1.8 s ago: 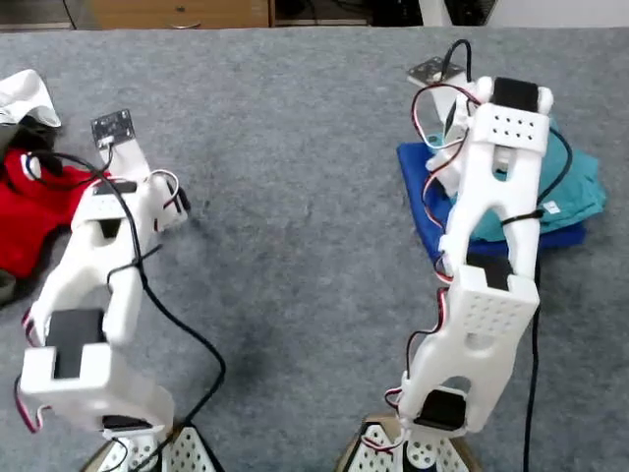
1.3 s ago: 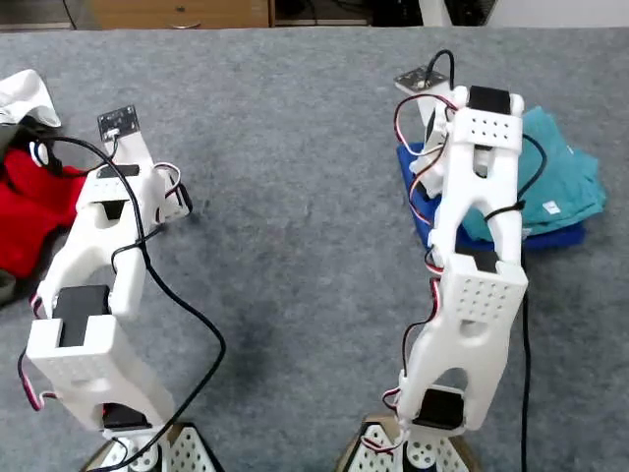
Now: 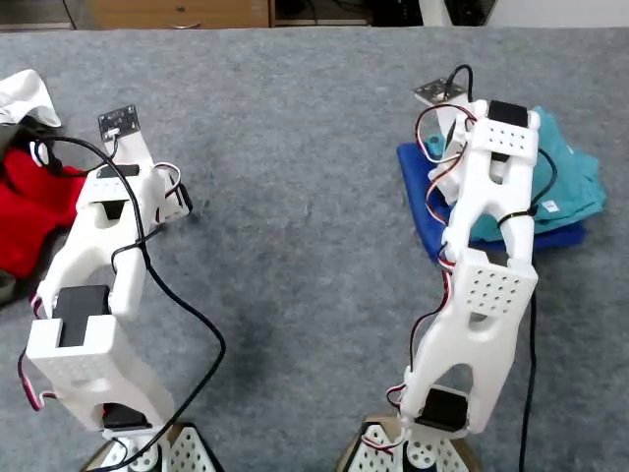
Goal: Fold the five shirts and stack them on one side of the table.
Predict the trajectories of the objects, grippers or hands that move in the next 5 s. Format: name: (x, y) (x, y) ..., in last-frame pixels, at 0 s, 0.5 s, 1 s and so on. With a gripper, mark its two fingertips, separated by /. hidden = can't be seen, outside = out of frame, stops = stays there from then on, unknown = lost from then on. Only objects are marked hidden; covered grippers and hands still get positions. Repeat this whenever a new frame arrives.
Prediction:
teal shirt: (520, 182) (518, 182) (514, 183) (507, 185) (504, 186) (500, 186) stops
left gripper: (162, 224)/(191, 209) (162, 224)/(191, 209) (162, 224)/(191, 209) (162, 224)/(191, 209) (162, 224)/(191, 209) (162, 224)/(191, 209) (162, 224)/(191, 209) (154, 235)/(184, 222) (148, 245)/(178, 234) (84, 239)/(110, 225) (0, 228)/(22, 211)
right gripper: (466, 185)/(480, 188) (465, 186)/(479, 189) (463, 185)/(476, 188) (455, 178)/(468, 181) (453, 176)/(466, 179) (451, 175)/(465, 178) (499, 156)/(513, 160) (556, 166)/(569, 171) (572, 187)/(584, 193) (580, 170)/(593, 176) (582, 141)/(594, 147)

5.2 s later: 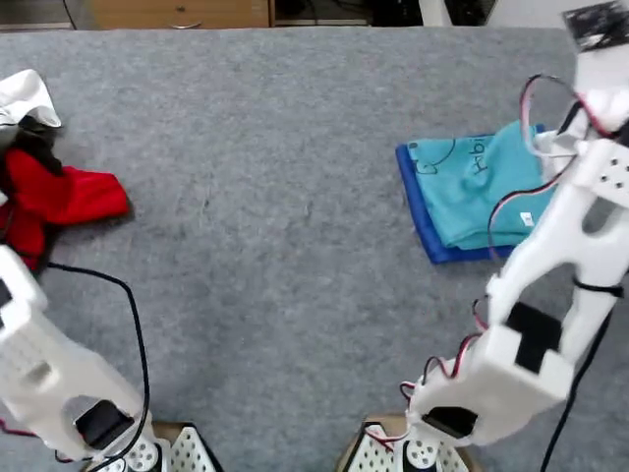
red printed shirt: (41, 204) (36, 182) (24, 122) hidden (114, 162) (184, 179) (229, 223) (214, 237) (207, 245) (211, 250) (226, 254)
left gripper: outside outside outside outside (22, 47)/(31, 45) (134, 104)/(145, 102) (195, 206)/(208, 204) (135, 270)/(156, 264) (82, 310)/(115, 302) (59, 323)/(96, 313) (55, 315)/(90, 304)
right gripper: (560, 141)/(572, 147) (530, 161)/(542, 166) (518, 169)/(530, 174) (506, 174)/(518, 178) (489, 200)/(502, 202) (476, 235)/(489, 232) (471, 247)/(486, 242) (410, 233)/(427, 225) (310, 213)/(329, 198) (282, 217)/(298, 203) (318, 236)/(331, 227)

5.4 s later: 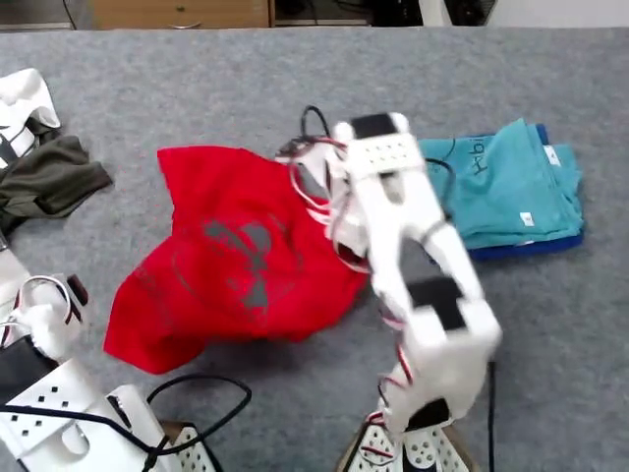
red printed shirt: (239, 258) (267, 283) (296, 309) (296, 309) (296, 309) (296, 309) (296, 309) (296, 310) (296, 311) (296, 307) (304, 271)
left gripper: (52, 309)/(85, 297) (53, 309)/(87, 297) (53, 309)/(88, 298) (55, 311)/(90, 301) (83, 289)/(118, 277) (121, 254)/(157, 242) (129, 247)/(165, 234) stops
right gripper: (347, 251)/(358, 246) (389, 290)/(400, 284) (431, 329)/(443, 322) (403, 274)/(426, 257) (328, 189)/(349, 171) (266, 169)/(283, 150) (244, 171)/(262, 153) (239, 185)/(252, 173) (238, 190)/(247, 182) (241, 171)/(251, 164) (285, 88)/(296, 82)

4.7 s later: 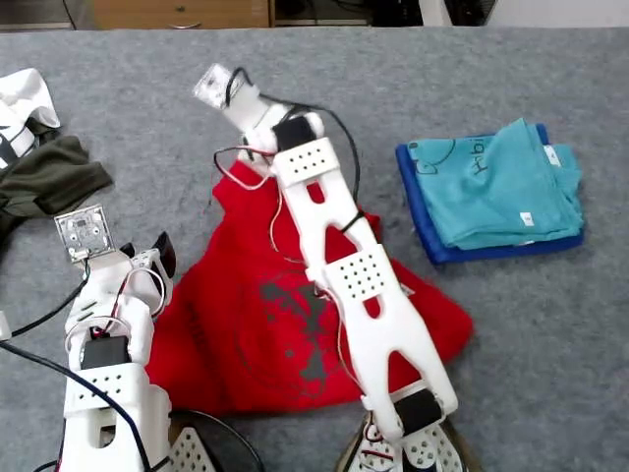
red printed shirt: (296, 305) (311, 254) (329, 231) (344, 226) (358, 220) (358, 225) (359, 232) (357, 228) (351, 225) (331, 223) (312, 221)
left gripper: (129, 247)/(165, 234) (130, 250)/(166, 237) (141, 254)/(176, 241) (175, 224)/(209, 211) (209, 238)/(235, 230) (231, 268)/(245, 266) (239, 269)/(249, 267) (230, 220)/(242, 216) (240, 200)/(253, 195) (202, 181)/(213, 175) (164, 162)/(174, 156)
right gripper: (244, 159)/(254, 152) (311, 58)/(322, 53) (365, 31)/(377, 26) (401, 30)/(413, 26) (435, 31)/(447, 29) (431, 31)/(443, 29) (429, 31)/(440, 29) (427, 32)/(439, 29) (416, 35)/(428, 32) (385, 49)/(396, 45) (353, 63)/(364, 58)

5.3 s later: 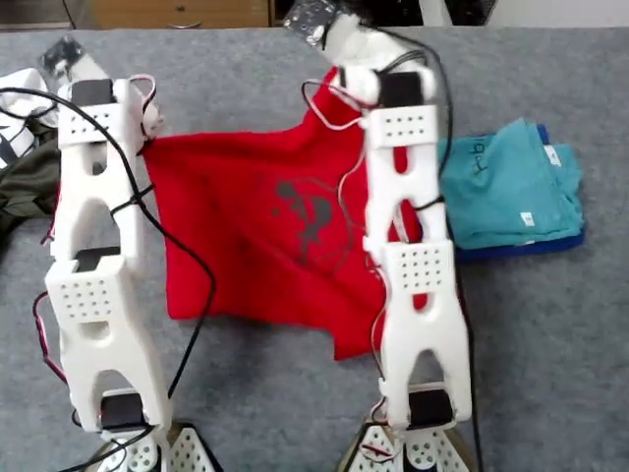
left gripper: (142, 150)/(150, 145) (166, 193)/(176, 186) (187, 200)/(200, 193) (140, 181)/(172, 156) (147, 191)/(175, 161) (162, 193)/(189, 161) (177, 179)/(194, 162) (165, 153)/(176, 146) (144, 147)/(161, 117) (145, 162)/(167, 134) (166, 180)/(189, 155)
right gripper: (334, 72)/(345, 66) (366, 78)/(377, 75) stops

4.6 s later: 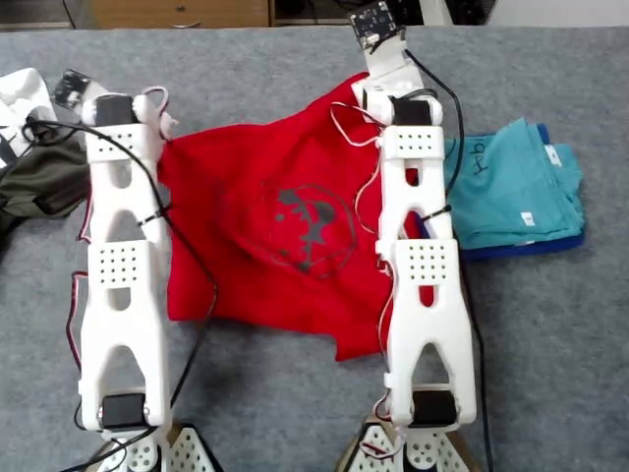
left gripper: (146, 165)/(169, 140) (171, 184)/(194, 159) (191, 195)/(205, 183) (177, 203)/(191, 191) (154, 212)/(172, 194) (132, 220)/(153, 198) (147, 199)/(164, 182) (162, 177)/(175, 167) (156, 139)/(167, 133) (147, 134)/(161, 122) (135, 129)/(160, 98)

